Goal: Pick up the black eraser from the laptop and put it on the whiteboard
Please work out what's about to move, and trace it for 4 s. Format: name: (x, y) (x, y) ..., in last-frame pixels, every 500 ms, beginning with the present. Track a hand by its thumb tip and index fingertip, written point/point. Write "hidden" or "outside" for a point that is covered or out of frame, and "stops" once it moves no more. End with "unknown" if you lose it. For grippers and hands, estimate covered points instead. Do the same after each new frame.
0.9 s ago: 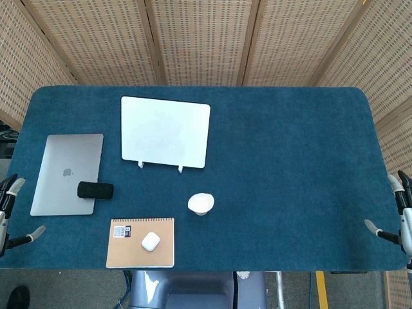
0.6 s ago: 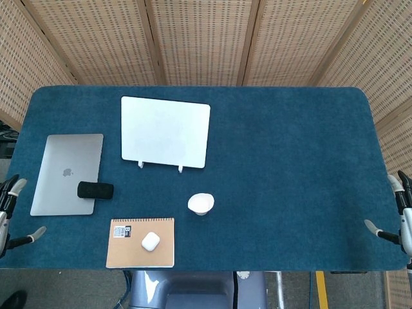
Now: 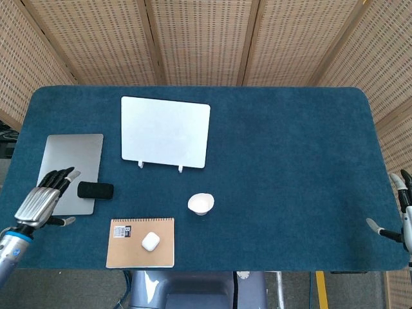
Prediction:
black eraser: (95, 191) (95, 191) (95, 191) (97, 190) (106, 171) (126, 137) (134, 138) (139, 139) (140, 140)
left robot hand: (75, 218)/(80, 173) (95, 208)/(106, 171) (99, 205)/(106, 178) (100, 200)/(102, 180) (109, 180)/(109, 161) (130, 148)/(127, 128) (138, 149)/(135, 129) (143, 149)/(141, 122) (145, 147)/(142, 111)

